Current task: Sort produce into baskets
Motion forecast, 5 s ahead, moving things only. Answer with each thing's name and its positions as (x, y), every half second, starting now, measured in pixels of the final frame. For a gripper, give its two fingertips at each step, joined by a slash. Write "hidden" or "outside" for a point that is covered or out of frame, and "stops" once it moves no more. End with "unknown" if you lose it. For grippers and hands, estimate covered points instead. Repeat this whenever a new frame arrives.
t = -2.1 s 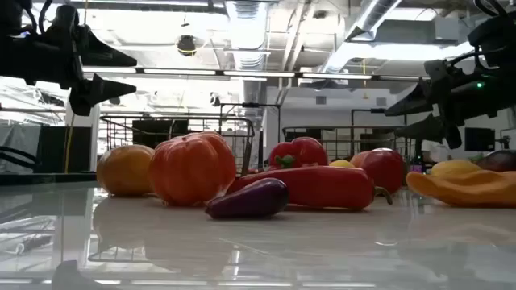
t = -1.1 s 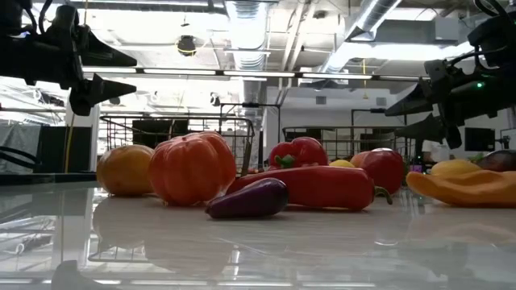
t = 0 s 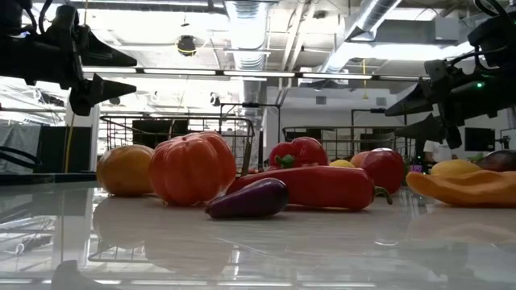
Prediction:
yellow-brown onion: (129, 170) (129, 170) (129, 170) (129, 170) (128, 170) (126, 170) (125, 170) (118, 170) (155, 104) (181, 85) (201, 124)
robot's left gripper: (135, 88)/(136, 65) (135, 88)/(136, 65) (135, 87)/(137, 63) (136, 83)/(137, 60) (138, 70)/(126, 51) (147, 103)/(123, 88) (153, 142)/(122, 143) (143, 168)/(113, 177) (172, 95)/(156, 97) (189, 69)/(195, 71) (186, 70)/(193, 68)
robot's right gripper: (385, 116)/(395, 135) (385, 115)/(395, 135) (384, 113)/(396, 133) (383, 95)/(386, 123) (381, 29)/(374, 64) (319, 25)/(324, 53) (311, 30)/(317, 57) stops

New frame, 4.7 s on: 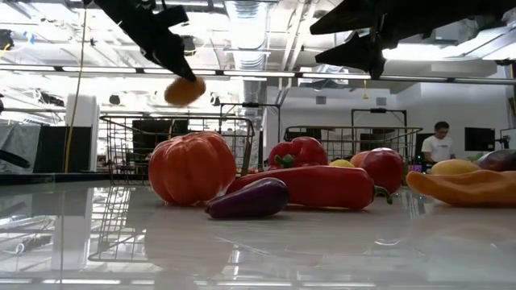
yellow-brown onion: (185, 90) (211, 147) (222, 170) stops
ribbed orange-red tomato: (192, 168) (192, 168) (192, 168) (186, 167) (188, 132) (188, 85) (190, 119) (188, 160) (185, 166) stops
white garlic bulb: hidden hidden hidden hidden (197, 176) (197, 176) (197, 176) (197, 176) (197, 176) (202, 154) (193, 147)
robot's left gripper: (186, 76)/(194, 80) (188, 70)/(184, 50) (193, 95)/(155, 75) (215, 143)/(170, 165) (200, 142)/(168, 159) (201, 42)/(200, 54) (184, 79)/(192, 86) (217, 80)/(203, 69) (212, 155)/(187, 169) (211, 162)/(200, 173) (211, 66)/(210, 74)

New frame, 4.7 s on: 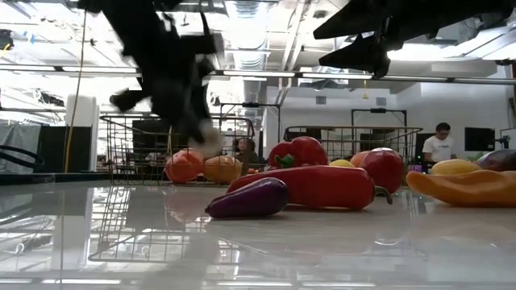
white garlic bulb: (206, 139) (185, 151) (164, 164) (147, 173) stops
red bell pepper: (298, 162) (298, 162) (298, 162) (298, 162) (298, 162) (298, 162) (301, 162) (299, 142) (244, 79) (189, 139) (203, 167)
robot's left gripper: (212, 131)/(205, 139) (197, 76)/(200, 83) (195, 84)/(197, 94) (215, 125)/(195, 147) (275, 114)/(263, 141) (284, 141)/(275, 161) (285, 151)/(280, 161) (282, 147)/(282, 147) (229, 40)/(229, 40) (195, 62)/(197, 67) (240, 121)/(224, 122)
robot's right gripper: (315, 36)/(321, 62) (316, 34)/(322, 61) (318, 38)/(323, 64) (318, 42)/(324, 67) (318, 43)/(324, 68) stops

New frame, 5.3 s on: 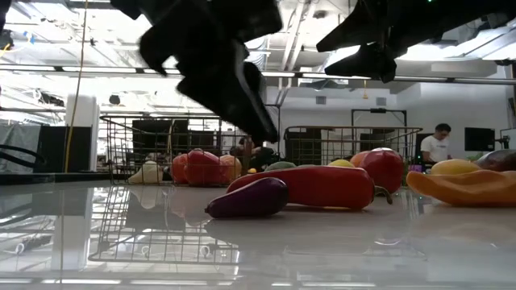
long red chili pepper: (305, 188) (305, 188) (281, 169) (223, 81) (185, 156) (180, 175) stops
green lime: (281, 177) hidden (281, 177) (281, 177) (281, 177) (281, 177) (281, 177) (281, 177) (291, 153) (303, 124) (315, 94)
robot's left gripper: (277, 138)/(269, 138) (302, 177)/(299, 184) (284, 175)/(281, 178) (219, 60)/(219, 62) (188, 71)/(192, 78) (236, 101)/(232, 98) (259, 91)/(255, 97) (192, 59)/(183, 46) (182, 50)/(173, 35) (184, 12)/(181, 1) (190, 20)/(193, 16)
robot's right gripper: (318, 48)/(326, 72) (320, 47)/(327, 71) (320, 47)/(327, 71) (319, 49)/(329, 71) (319, 49)/(329, 72) (325, 52)/(333, 77) (322, 102)/(331, 114) (265, 139)/(271, 133) (282, 183)/(284, 172) (286, 128)/(288, 126) (308, 80)/(318, 77)

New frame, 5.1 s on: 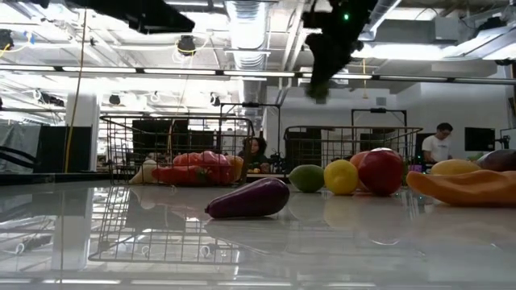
green lime: (307, 178) (307, 178) (307, 178) (308, 178) (309, 177) (333, 179) stops
yellow lemon: (341, 177) (341, 177) (341, 177) (341, 177) (341, 177) (356, 177) (356, 177) (355, 177) (353, 177) (352, 177) (348, 177)
red apple: (381, 172) (381, 172) (381, 172) (381, 172) (381, 172) (397, 172) (405, 171) (403, 171) (399, 171) (396, 172) (404, 171)
robot's left gripper: (191, 30)/(194, 27) (180, 34)/(182, 32) (181, 37)/(180, 30) (180, 39)/(179, 34) (180, 40)/(179, 34) (179, 42)/(178, 36) (178, 46)/(176, 41) (177, 48)/(175, 43) stops
robot's right gripper: (312, 86)/(323, 84) (297, 87)/(307, 93) (295, 159)/(306, 155) (302, 170)/(312, 164) (299, 168)/(304, 167) (298, 150)/(301, 149) (333, 160)/(348, 155) (376, 142)/(381, 136) (390, 156)/(401, 155) (375, 159)/(388, 158) (358, 125)/(368, 128)

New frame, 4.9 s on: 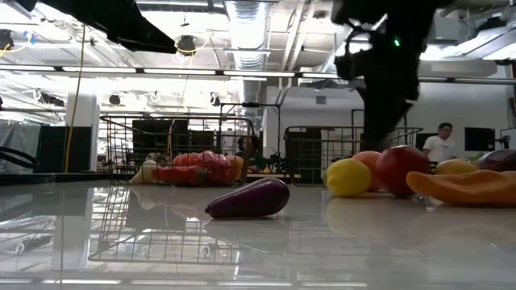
red apple: (403, 171) (410, 172) (409, 172) (409, 172) (380, 139) (341, 95) (340, 102) (338, 103) (322, 155) (332, 170) (336, 171)
robot's right gripper: (366, 140)/(377, 141) (322, 97)/(328, 106) (350, 109)/(355, 118) (400, 160)/(401, 152) (399, 176)/(398, 169) (326, 92)/(337, 85) (332, 109)/(347, 107) (326, 107)/(340, 104) (330, 110)/(346, 106) (362, 101)/(371, 98) (425, 122)/(415, 134)

